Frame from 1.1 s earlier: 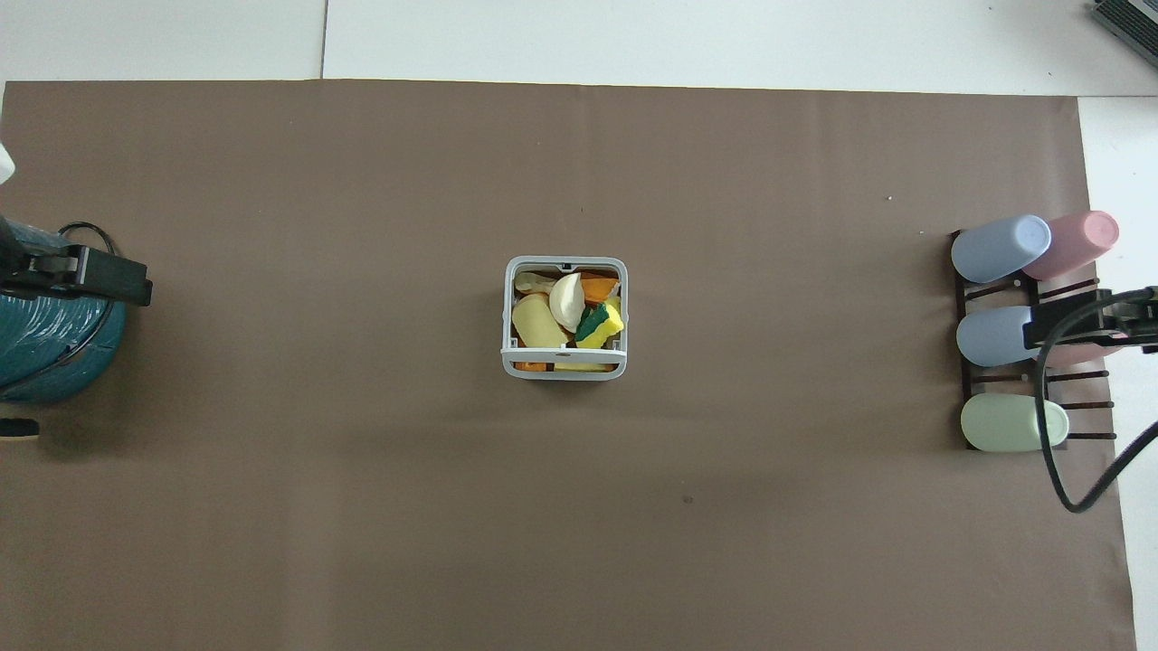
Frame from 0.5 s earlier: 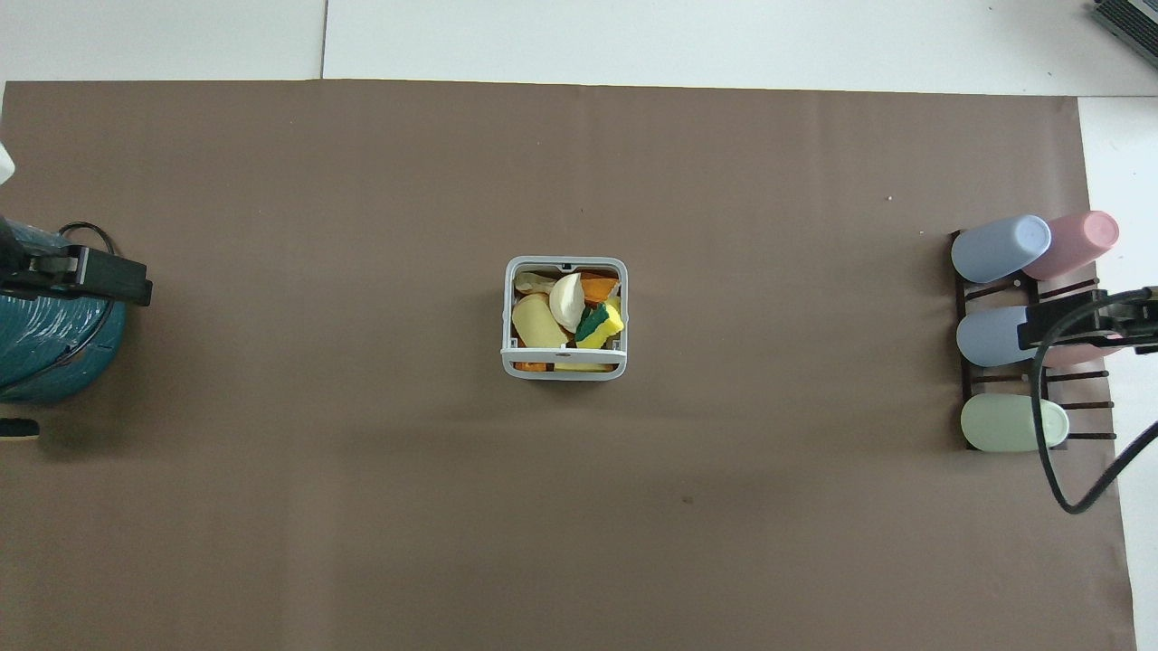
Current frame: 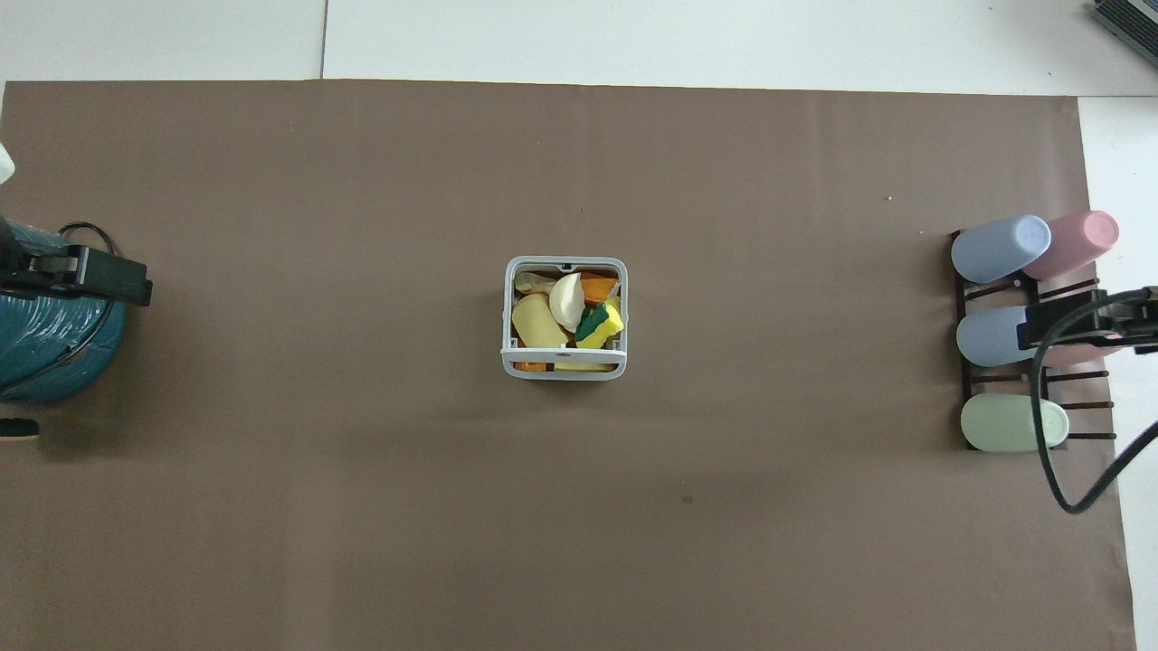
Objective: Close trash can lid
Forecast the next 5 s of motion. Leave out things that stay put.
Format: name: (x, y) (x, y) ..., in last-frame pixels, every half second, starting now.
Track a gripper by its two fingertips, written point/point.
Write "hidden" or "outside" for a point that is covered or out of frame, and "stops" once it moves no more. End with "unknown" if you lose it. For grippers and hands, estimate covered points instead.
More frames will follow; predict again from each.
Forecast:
white trash can lid: (565, 360) (565, 360) (565, 360) (565, 360) (565, 358) (565, 346) (565, 324) stops
robot's left gripper: (139, 291)/(31, 286) (248, 302)/(143, 285) (447, 373)/(351, 355) (539, 413)/(451, 399) (573, 374)/(534, 373) (571, 335)/(570, 335) (565, 283)/(564, 283) (580, 271)/(580, 271) (567, 294)/(566, 294) (473, 327)/(471, 327) (334, 284)/(281, 284)

